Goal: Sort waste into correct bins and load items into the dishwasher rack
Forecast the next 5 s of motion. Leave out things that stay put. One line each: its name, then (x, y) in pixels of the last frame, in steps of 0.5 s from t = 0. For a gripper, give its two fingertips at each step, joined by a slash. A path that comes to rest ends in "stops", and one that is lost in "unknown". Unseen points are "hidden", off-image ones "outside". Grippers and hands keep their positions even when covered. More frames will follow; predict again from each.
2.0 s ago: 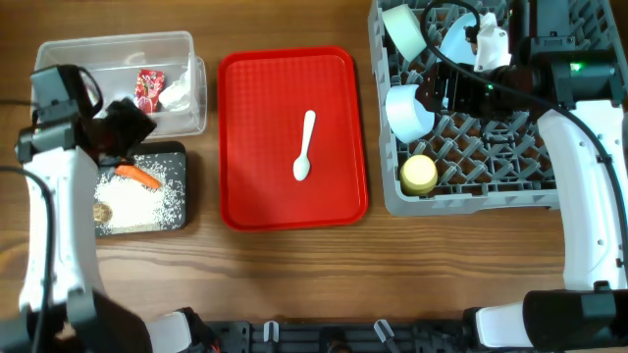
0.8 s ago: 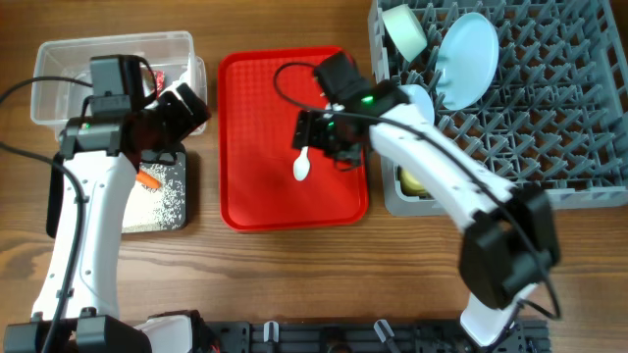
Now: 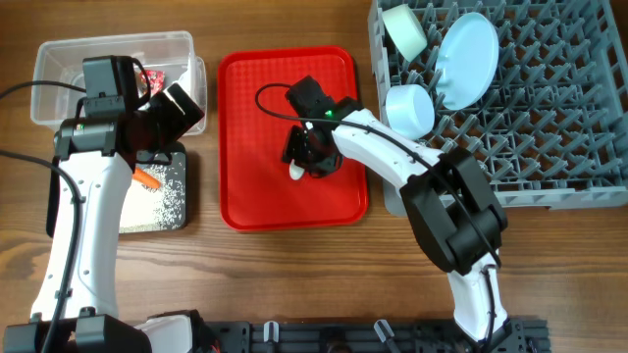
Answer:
robot's right gripper: (290, 155)/(307, 161) (293, 156)/(294, 156) (307, 151)/(308, 151) (390, 80)/(391, 81) (485, 137)/(486, 138) (471, 151)/(472, 152) (463, 126)/(469, 167) (456, 103)/(483, 147) (446, 107)/(475, 149) (444, 109)/(475, 149) (448, 94)/(488, 130)

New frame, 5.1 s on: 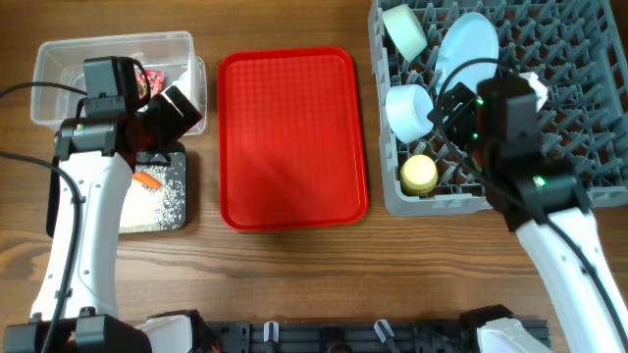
robot's left gripper: (155, 144)/(193, 110) (155, 144)/(193, 110) (155, 144)/(193, 110) (155, 144)/(193, 110) (155, 144)/(193, 111) (155, 144)/(193, 111) (155, 144)/(193, 111) (155, 144)/(193, 110) (128, 114)/(176, 88) (138, 167)/(193, 162) (145, 179)/(199, 176)
robot's right gripper: (447, 93)/(491, 125) (455, 139)/(511, 150) (465, 151)/(533, 151) (482, 123)/(558, 121) (453, 164)/(516, 157) (439, 183)/(495, 174) stops

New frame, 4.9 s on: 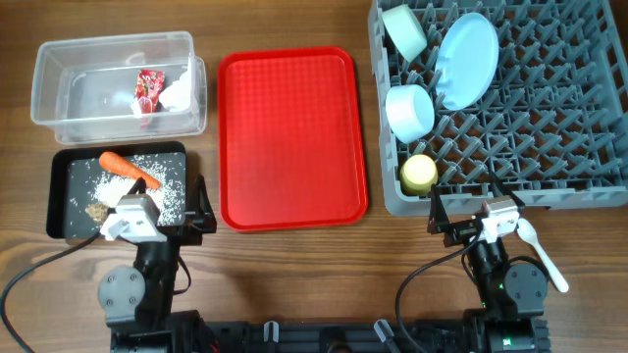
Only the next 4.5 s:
robot's left gripper: (145, 178)/(199, 175) (145, 177)/(200, 176) (149, 180)/(201, 177) (156, 187)/(205, 182) stops

